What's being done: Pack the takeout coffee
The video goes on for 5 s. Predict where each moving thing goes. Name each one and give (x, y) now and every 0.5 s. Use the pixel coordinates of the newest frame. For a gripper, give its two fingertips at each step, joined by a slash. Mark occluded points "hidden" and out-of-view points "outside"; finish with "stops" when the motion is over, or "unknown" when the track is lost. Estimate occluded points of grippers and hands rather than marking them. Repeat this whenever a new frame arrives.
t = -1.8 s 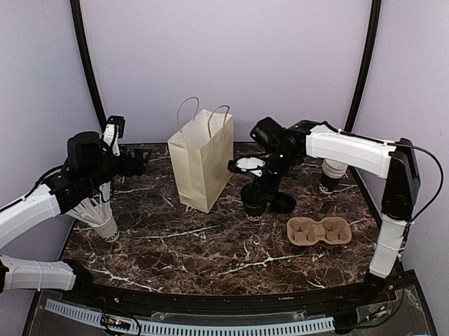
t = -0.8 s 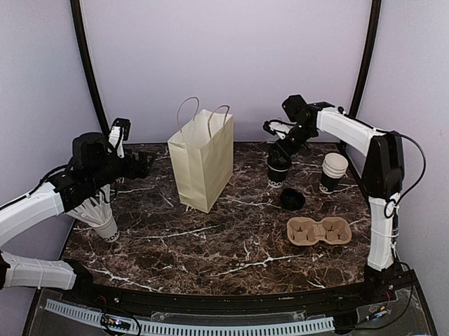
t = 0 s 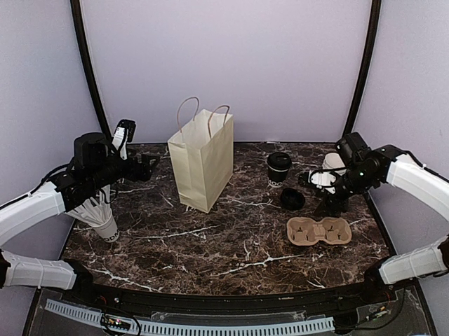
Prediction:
brown cardboard cup carrier: (319, 231) (319, 231) (319, 231) (319, 231) (319, 228) (321, 222) (320, 218) (318, 216) (315, 212) (303, 216) (291, 221)
cream paper bag with handles: (202, 160) (202, 160) (202, 160) (202, 160) (202, 160) (202, 160) (202, 160) (202, 160) (201, 163) (197, 179) (192, 195)
black plastic lid: (293, 201) (293, 201) (293, 201) (293, 201) (293, 201) (293, 201) (293, 201) (293, 201) (293, 200) (300, 192) (306, 184)
black plastic lid: (293, 197) (293, 197) (293, 197) (293, 197) (293, 197) (293, 197) (293, 197) (293, 197) (295, 198) (313, 199) (330, 201)
robot's left gripper: (136, 152)/(159, 158) (136, 151)/(159, 158) (136, 151)/(159, 158) (136, 151)/(159, 158) (136, 151)/(159, 158) (139, 128)/(161, 134) (166, 126)/(185, 130) (183, 122)/(192, 124) (188, 128)/(189, 128) (188, 134)/(188, 134) (182, 157)/(182, 158)
robot's right gripper: (315, 214)/(318, 196) (324, 235)/(323, 221) (322, 234)/(322, 222) (322, 235)/(322, 223) (322, 235)/(322, 226) (325, 225)/(326, 215) (322, 222)/(323, 212) (321, 222)/(322, 212) (319, 214)/(321, 203) (306, 156)/(308, 144) (305, 181)/(306, 168)

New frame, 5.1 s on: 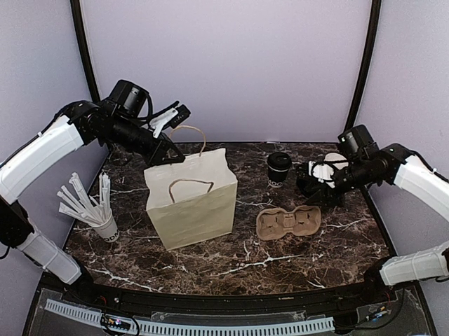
brown cardboard cup carrier: (288, 222) (288, 222) (284, 212) (283, 209) (283, 209) (285, 209) (277, 185) (250, 150) (231, 144) (227, 169) (231, 176)
cream paper bag with handles: (192, 199) (192, 199) (192, 202) (193, 206) (194, 210) (195, 211) (204, 212) (226, 215) (239, 216) (239, 217) (241, 220)
robot's left gripper: (183, 159)/(183, 159) (180, 164)/(181, 164) (179, 171)/(179, 172) (181, 173)/(181, 173) (181, 175)/(181, 176) (180, 176)/(180, 177) (186, 176)/(187, 177) (217, 176)/(217, 177) (209, 160)/(219, 166) (192, 182)/(205, 184) (192, 196)/(206, 195)
robot's right gripper: (306, 203)/(307, 190) (299, 220)/(299, 212) (288, 209)/(290, 201) (285, 208)/(284, 198) (283, 214)/(281, 203) (284, 214)/(282, 206) (286, 163)/(286, 153) (263, 122)/(260, 113) (238, 151)/(231, 141) (230, 177)/(225, 168) (236, 178)/(232, 168)

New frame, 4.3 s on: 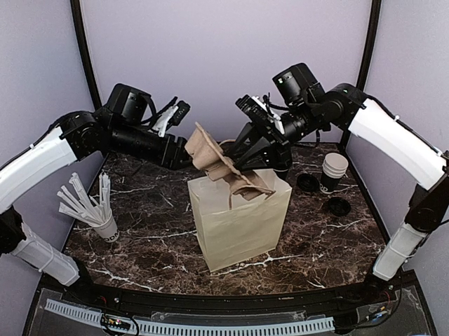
brown cardboard cup carrier: (227, 165) (229, 176) (235, 176) (238, 180) (242, 187) (249, 195) (253, 204) (258, 209) (260, 215) hidden hidden
cream paper bag with handles: (239, 216) (240, 218) (242, 222) (243, 225) (247, 227) (253, 226) (257, 225) (261, 224) (265, 223) stops
robot's left gripper: (189, 159)/(202, 162) (193, 190)/(207, 190) (193, 201)/(207, 197) (193, 212)/(213, 203) (193, 204)/(208, 198) (202, 207)/(215, 202) (206, 209)/(218, 205) (208, 207)/(217, 204) (206, 199)/(218, 195) (161, 159)/(176, 154) (155, 146)/(171, 146)
robot's right gripper: (233, 169)/(227, 159) (230, 180)/(226, 170) (238, 180)/(235, 170) (241, 181)/(239, 172) (247, 193)/(243, 183) (251, 200)/(248, 190) (255, 209)/(252, 199) (264, 211)/(261, 202) (262, 212)/(260, 202) (266, 234)/(263, 225) (269, 242)/(267, 233)

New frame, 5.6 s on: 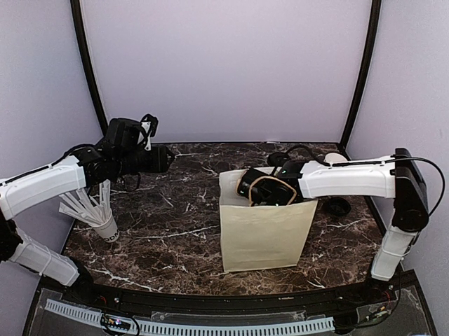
brown cardboard cup carrier: hidden hidden hidden hidden hidden hidden hidden hidden hidden (214, 188) (202, 191)
cream paper bag with handles: (266, 220) (265, 219) (262, 221) (264, 219) (274, 208) (284, 197) (281, 195) (281, 195) (280, 194) (249, 184) (211, 182)
robot's left gripper: (158, 156)/(173, 157) (161, 159)/(176, 159) (167, 160)/(180, 160) (177, 139)/(189, 142) (227, 141)/(234, 156) (224, 146)/(230, 163) (221, 143)/(229, 159) (253, 138)/(262, 149) (269, 139)/(273, 142) (255, 133)/(256, 134) (207, 143)/(208, 143)
robot's right gripper: (260, 249)/(259, 240) (257, 254)/(255, 239) (254, 239)/(251, 217) (253, 203)/(249, 168) (278, 146)/(272, 106) (254, 166)/(245, 132) (248, 168)/(237, 137) (307, 132)/(306, 107) (322, 173)/(317, 148) (321, 168)/(319, 143) (315, 168)/(315, 145)

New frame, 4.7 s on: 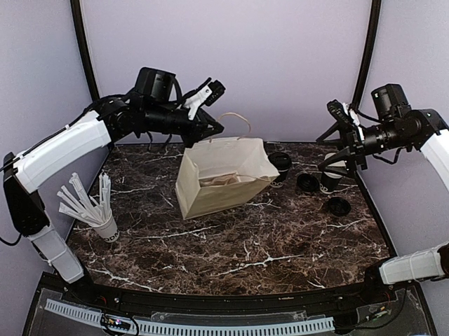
black lidded coffee cup: (279, 169) (279, 169) (279, 169) (279, 169) (279, 169) (279, 169) (279, 169) (279, 169) (283, 176) (291, 192) (297, 210)
brown cardboard cup carrier: (214, 188) (191, 194) (198, 209) (197, 212) (195, 210) (191, 212) hidden hidden hidden hidden hidden
cream paper bag with handles: (223, 176) (200, 186) (209, 216) (209, 217) (198, 200) (189, 196) (182, 196) stops
robot's left gripper: (222, 130)/(223, 130) (208, 163)/(208, 164) (212, 199)/(213, 200) (212, 199)/(212, 200) (194, 165)/(195, 166) (176, 148)/(186, 160) (174, 152)/(187, 165) (174, 154)/(187, 167) (173, 152)/(187, 164) (163, 135)/(179, 144) (161, 131)/(179, 140)
robot's right gripper: (319, 166)/(318, 142) (313, 168)/(313, 147) (310, 170)/(310, 150) (304, 159)/(310, 144) (287, 158)/(297, 146) (280, 159)/(288, 147) (281, 164)/(288, 150) (278, 166)/(285, 154) (280, 168)/(286, 157) (300, 198)/(305, 184) (303, 212)/(307, 192)

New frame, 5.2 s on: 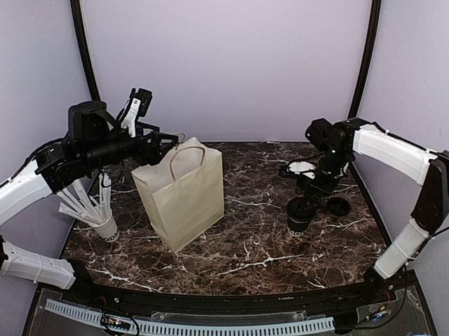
robot's left gripper: (158, 130)/(176, 139) (156, 130)/(174, 139) (156, 131)/(174, 140) (155, 133)/(173, 142) (154, 134)/(173, 143) (154, 135)/(173, 144) (153, 137)/(172, 146) stops
robot's right gripper: (303, 211)/(306, 189) (307, 215)/(305, 193) (309, 213)/(300, 190) (309, 214)/(300, 193) (309, 218)/(299, 196) (308, 218)/(298, 193) (306, 212)/(298, 190) (309, 215)/(301, 193) (308, 213)/(301, 192) (308, 216)/(300, 195) (307, 215)/(300, 197)

